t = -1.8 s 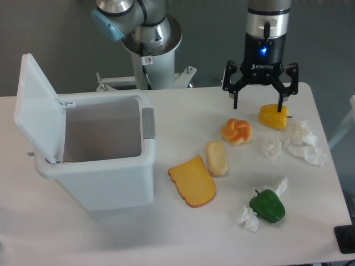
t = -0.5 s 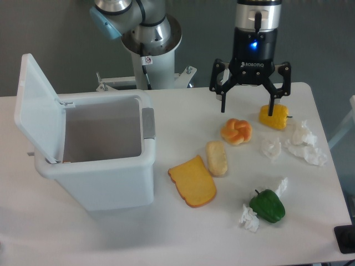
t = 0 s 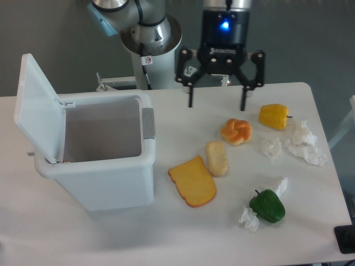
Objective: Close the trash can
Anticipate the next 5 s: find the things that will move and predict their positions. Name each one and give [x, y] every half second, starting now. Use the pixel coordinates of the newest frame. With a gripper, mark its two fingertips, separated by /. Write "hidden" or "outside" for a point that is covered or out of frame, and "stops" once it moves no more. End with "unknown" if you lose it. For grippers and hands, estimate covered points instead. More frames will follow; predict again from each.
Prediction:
white trash can lid: [41, 109] [41, 109] [41, 109] [41, 109] [41, 109] [41, 109] [41, 109] [41, 109] [41, 109] [50, 110] [63, 112]
gripper: [240, 108]/[193, 105] [181, 102]/[130, 92] [154, 91]/[102, 78] [112, 91]/[60, 73] [88, 88]/[35, 65] [60, 90]/[7, 64] [54, 98]/[3, 72] [56, 104]/[6, 79] [59, 107]/[9, 83] [85, 108]/[36, 90] [112, 109]/[63, 94]

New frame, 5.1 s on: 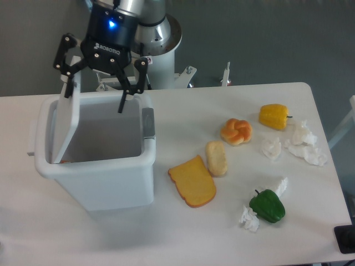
white trash can lid: [66, 113] [80, 119] [86, 122] [88, 124] [91, 126] [92, 127] [94, 128] stops
gripper: [117, 110]/[68, 97] [144, 115]/[98, 105] [164, 117]/[120, 108] [168, 118]/[125, 112] [170, 121]/[127, 115] [172, 128]/[131, 123] [173, 131]/[133, 126] [175, 135]/[135, 130] [176, 136]/[136, 132] stops

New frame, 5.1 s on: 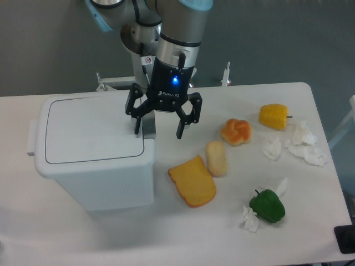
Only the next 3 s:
gripper: [177, 136]/[138, 132] [176, 135]/[136, 131] [177, 133]/[138, 129] [200, 118]/[159, 116] [240, 100]/[200, 101] [290, 85]/[250, 89] unknown

